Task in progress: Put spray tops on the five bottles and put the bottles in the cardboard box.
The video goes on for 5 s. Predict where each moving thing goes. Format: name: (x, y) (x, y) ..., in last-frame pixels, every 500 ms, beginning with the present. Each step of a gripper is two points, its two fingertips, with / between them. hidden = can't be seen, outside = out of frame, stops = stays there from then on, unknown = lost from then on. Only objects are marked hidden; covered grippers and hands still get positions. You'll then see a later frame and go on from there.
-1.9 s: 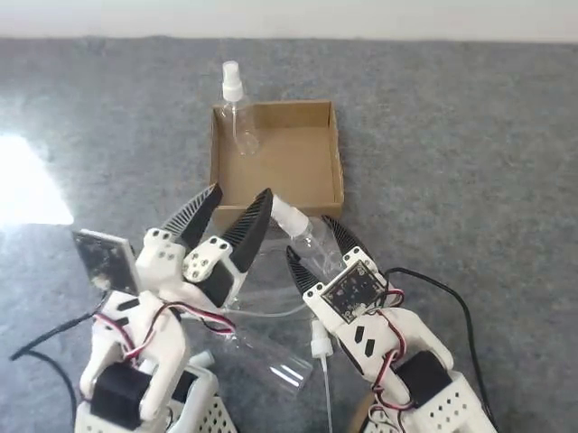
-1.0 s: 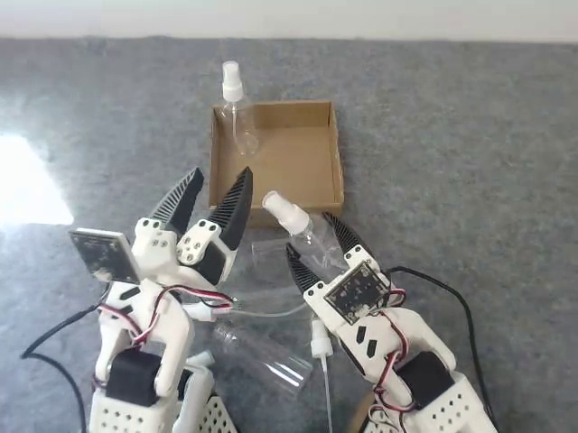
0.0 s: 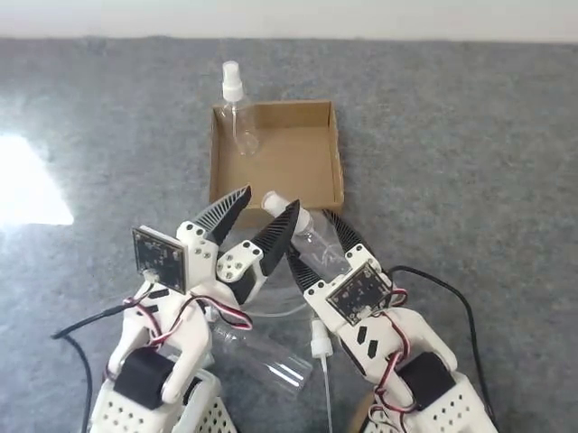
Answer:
left gripper: (249, 187)/(298, 200) (184, 171)/(235, 169) (204, 175)/(253, 174) (236, 179)/(278, 186) (256, 183)/(295, 196) (256, 185)/(295, 196) (249, 186)/(287, 193) (258, 191)/(296, 199) (275, 197)/(313, 209) (264, 195)/(301, 206) (221, 198)/(257, 202)

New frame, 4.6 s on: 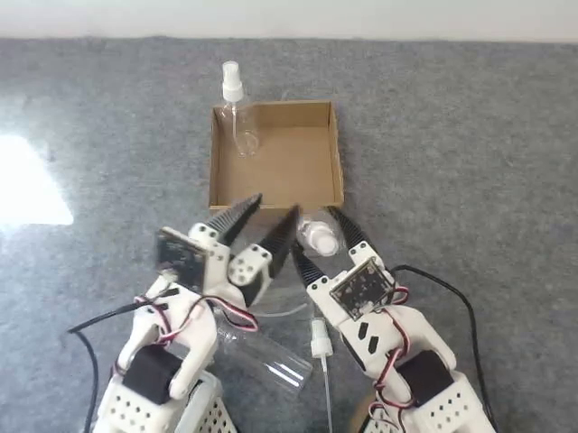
clear bottle with white spray top: (318, 234) (322, 233) (326, 232) (331, 232) (340, 216) (316, 177) (292, 163) (268, 154) (243, 146) stops
left gripper: (261, 194)/(298, 205) (211, 198)/(247, 201) (162, 203)/(196, 197) (132, 206)/(166, 195) (133, 206)/(166, 195) (132, 206)/(166, 195) (132, 206)/(167, 196) (133, 207)/(167, 197) stops
right gripper: (294, 238)/(327, 207) (297, 236)/(332, 206) (301, 234)/(338, 206) (305, 233)/(343, 206) (310, 215)/(353, 184) (286, 179)/(330, 146) (265, 166)/(307, 138) (245, 160)/(284, 136) (224, 154)/(262, 135) (218, 151)/(258, 135) (214, 150)/(258, 136)

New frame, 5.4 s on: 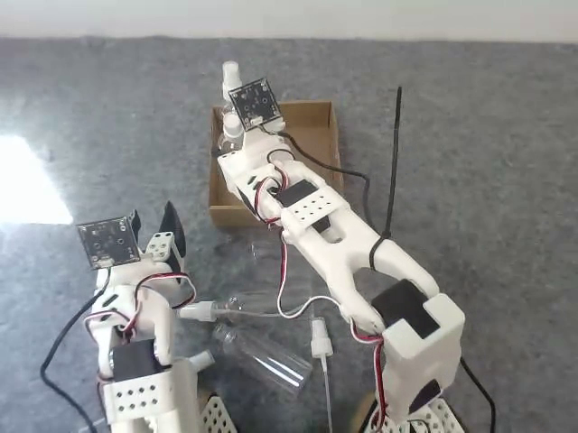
right gripper: (215, 151)/(259, 138) (228, 152)/(265, 138) (228, 154)/(265, 139) (228, 156)/(265, 141) (225, 160)/(262, 144) (225, 160)/(262, 144) (229, 167)/(267, 151) (232, 172)/(273, 155) (239, 181)/(280, 164) (249, 189)/(291, 170) (259, 197)/(302, 176)

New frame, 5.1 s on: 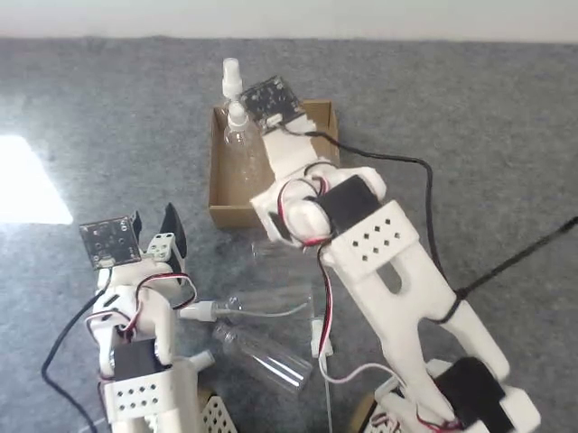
clear bottle without top: (289, 253) (289, 253) (289, 253) (289, 253) (289, 253) (289, 253) (293, 254) (298, 257) (303, 259) (306, 262) (307, 262)
right gripper: (261, 198)/(304, 177) (268, 214)/(315, 206) (270, 227)/(318, 231) (268, 228)/(314, 239) (262, 231)/(303, 246) (265, 231)/(304, 249) (278, 232)/(313, 251) (292, 233)/(324, 254) (306, 234)/(335, 256) (323, 241)/(350, 256) (296, 235)/(335, 247)

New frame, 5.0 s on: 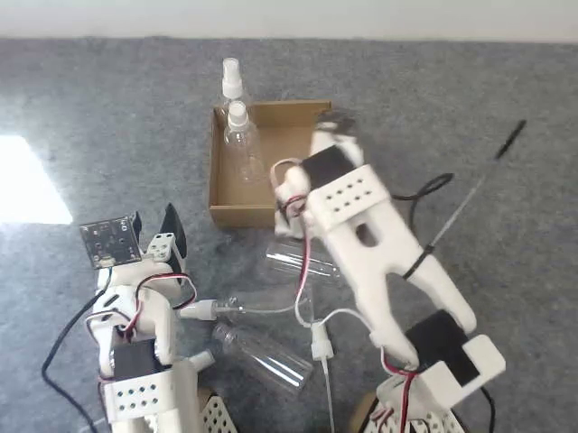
clear bottle without top: (307, 262) (307, 262) (307, 262) (315, 261) (357, 255) (387, 252) (387, 262) (387, 262) (387, 262) (390, 264) (395, 267)
right gripper: (296, 235)/(335, 247) (272, 262)/(313, 254) (276, 270)/(315, 253) (291, 269)/(324, 249) (337, 263)/(365, 243) (372, 255)/(396, 235) (377, 246)/(416, 245) (357, 253)/(395, 262) (367, 253)/(402, 272) (372, 253)/(404, 277) (375, 254)/(405, 280)

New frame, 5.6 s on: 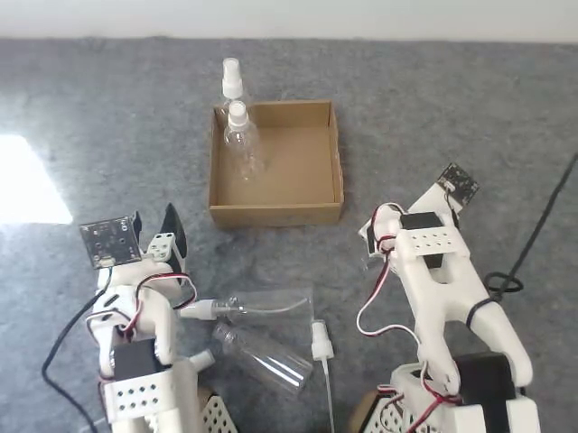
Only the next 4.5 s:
clear bottle without top: (401, 270) (407, 273) (422, 278) (434, 283) (442, 288) stops
right gripper: (378, 255)/(406, 283) (385, 259)/(413, 284) (398, 267)/(435, 280) (407, 278)/(448, 277) (407, 295)/(449, 279) (411, 291)/(453, 274) (414, 281)/(457, 267) (417, 271)/(460, 260) (420, 263)/(463, 255) (424, 267)/(465, 257)

